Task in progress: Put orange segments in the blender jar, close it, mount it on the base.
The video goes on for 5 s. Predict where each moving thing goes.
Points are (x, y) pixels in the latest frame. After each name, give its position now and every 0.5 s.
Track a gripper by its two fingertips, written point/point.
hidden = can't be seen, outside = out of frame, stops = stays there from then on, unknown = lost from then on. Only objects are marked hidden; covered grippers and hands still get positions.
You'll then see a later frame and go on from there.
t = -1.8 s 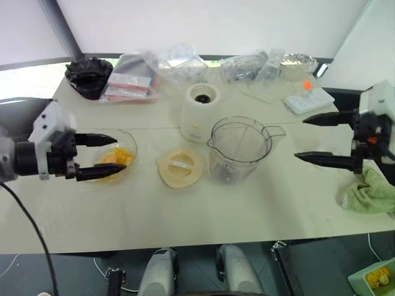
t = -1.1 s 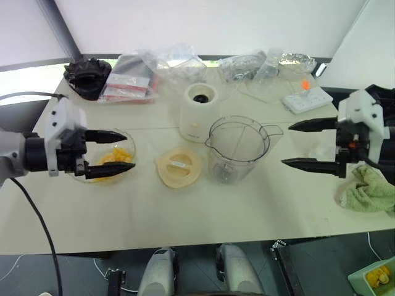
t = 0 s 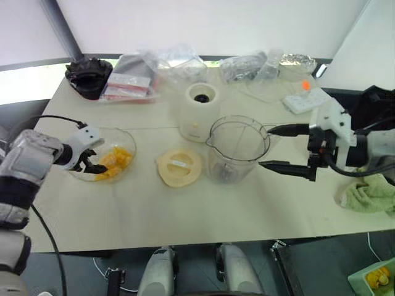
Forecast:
peeled orange segment: (109, 160) (109, 160) (109, 160) (109, 160) (109, 160) (109, 160) (109, 160) (109, 160) (109, 159) (109, 142) (109, 115)
left gripper: (108, 169)/(97, 154) (113, 167)/(102, 152) (118, 165)/(107, 151) (117, 166)/(106, 152) (113, 166)/(103, 153) (113, 166)/(103, 153) (112, 167)/(104, 154) (111, 168)/(105, 155) (110, 165)/(105, 154) (112, 147)/(108, 137) (118, 120)/(112, 110)
right gripper: (258, 163)/(267, 131) (257, 162)/(265, 131) (256, 162)/(264, 130) (256, 161)/(264, 129) (255, 159)/(263, 128) (253, 159)/(262, 127) (252, 159)/(261, 128) (252, 160)/(260, 129) (251, 161)/(259, 129) (251, 163)/(259, 132) (252, 167)/(259, 136)

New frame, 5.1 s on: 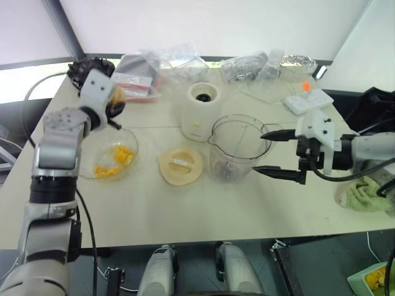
peeled orange segment: (114, 99) (241, 45) (239, 97) (238, 150) (232, 160) stops
left gripper: (125, 105)/(118, 95) (250, 57)/(241, 43) (253, 96)/(247, 77) (256, 134)/(253, 111) (236, 117)/(229, 97) (202, 155)/(194, 136) (204, 177)/(196, 156) (211, 183)/(201, 161) (206, 180)/(196, 158) (203, 181)/(193, 158) (200, 181)/(191, 159)
right gripper: (252, 168)/(260, 137) (264, 170)/(278, 140) (269, 175)/(287, 146) (275, 180)/(295, 152) (279, 182)/(302, 158) (298, 180)/(329, 168) (330, 174)/(358, 167) (353, 167)/(375, 163) (354, 165)/(375, 159) (353, 161)/(373, 155) (351, 158)/(371, 151)

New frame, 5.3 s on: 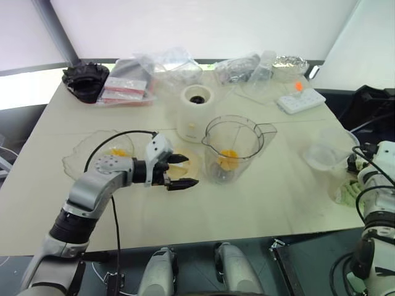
translucent plastic measuring cup: (333, 150) (335, 151) (336, 152) (335, 152) (333, 139) (334, 116) (324, 104) (307, 106) (289, 109) (286, 110) (282, 113)
left gripper: (199, 181)/(189, 159) (200, 181)/(190, 159) (200, 181)/(190, 158) (201, 181)/(191, 159) (202, 183)/(192, 160) (203, 185)/(194, 162) (205, 184)/(196, 161) (206, 183)/(197, 160) stops
right gripper: (351, 155)/(369, 148) (350, 155)/(361, 149) (350, 152)/(357, 148) (350, 154)/(356, 151) (352, 143)/(359, 139) (357, 121)/(364, 117) (350, 108)/(356, 101) (334, 103)/(338, 94) (318, 99)/(320, 88) (313, 97)/(315, 87) (308, 95)/(310, 85)

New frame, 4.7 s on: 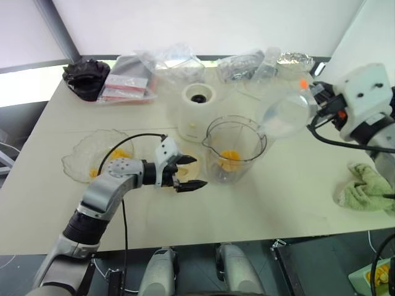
translucent plastic measuring cup: (285, 111) (281, 114) (297, 110) (315, 110) (319, 135) (322, 150) stops
left gripper: (208, 183)/(197, 160) (208, 183)/(198, 160) (208, 184)/(198, 161) (207, 184)/(197, 161) (208, 185)/(197, 162) (208, 186)/(197, 163) (208, 186)/(197, 163) (206, 186)/(196, 163) (192, 181)/(185, 158) (171, 168)/(172, 147) (175, 165)/(178, 149)
right gripper: (311, 96)/(313, 86) (306, 95)/(308, 84) (324, 100)/(328, 92) (344, 110)/(351, 104) (341, 138)/(347, 134) (337, 154)/(347, 151) (337, 158)/(358, 151) (333, 167)/(357, 161) (307, 180)/(331, 178) (281, 180)/(300, 172) (274, 179)/(296, 171)

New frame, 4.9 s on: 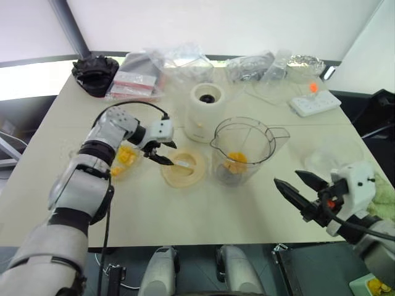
peeled orange segment: (231, 160) (231, 160) (231, 160) (231, 160) (231, 160) (231, 160) (231, 160) (230, 160) (217, 164) (207, 168) (208, 169)
pale yellow blender lid: (180, 167) (180, 167) (183, 169) (181, 158) (178, 147) (175, 143) (170, 143) (167, 138) (170, 109) (191, 101) (206, 128)
clear blender jar: (238, 150) (238, 150) (238, 150) (238, 150) (238, 150) (238, 150) (238, 150) (237, 148) (219, 153) (206, 157) (207, 157)
left gripper: (173, 164)/(177, 148) (180, 169)/(183, 155) (188, 170)/(189, 162) (186, 159)/(186, 150) (184, 148)/(183, 139) (180, 144)/(179, 136) (175, 144)/(174, 135) (172, 139)/(170, 130) (176, 111)/(175, 100) (197, 103)/(196, 91) (212, 129)/(213, 117)
right gripper: (274, 179)/(295, 171) (276, 181)/(298, 173) (278, 181)/(301, 174) (272, 172)/(294, 166) (267, 163)/(287, 158) (261, 154)/(281, 149) (257, 148)/(277, 143) (255, 146)/(271, 140) (238, 147)/(250, 142) (228, 148)/(237, 143) (229, 150)/(238, 145)

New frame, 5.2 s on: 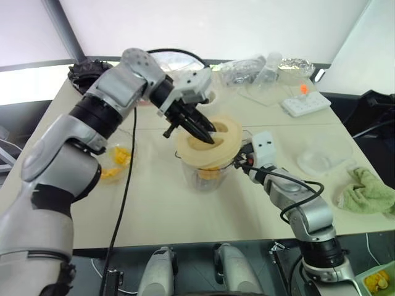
pale yellow blender lid: (209, 142) (211, 142) (211, 144) (210, 146) (207, 147) (201, 149) (201, 151) (202, 152) (206, 152) (209, 151) (211, 149)
clear blender jar: (208, 157) (210, 158) (209, 158) (208, 158) (206, 159) (201, 160) (201, 161) (203, 162) (206, 162) (209, 163) (210, 163)
left gripper: (214, 143)/(217, 131) (216, 144)/(219, 134) (215, 147)/(218, 136) (215, 149)/(218, 139) (214, 150)/(216, 140) (208, 152)/(210, 142) (207, 153)/(209, 144) (209, 153)/(210, 145) (213, 151)/(212, 143) (216, 150)/(213, 142) (218, 148)/(215, 140)
right gripper: (230, 150)/(239, 146) (231, 152)/(240, 147) (231, 153)/(240, 149) (232, 155)/(241, 152) (231, 155)/(239, 152) (225, 155)/(234, 152) (224, 156)/(233, 153) (226, 156)/(234, 153) (229, 156)/(237, 153) (231, 156)/(239, 153) (233, 155)/(241, 153)

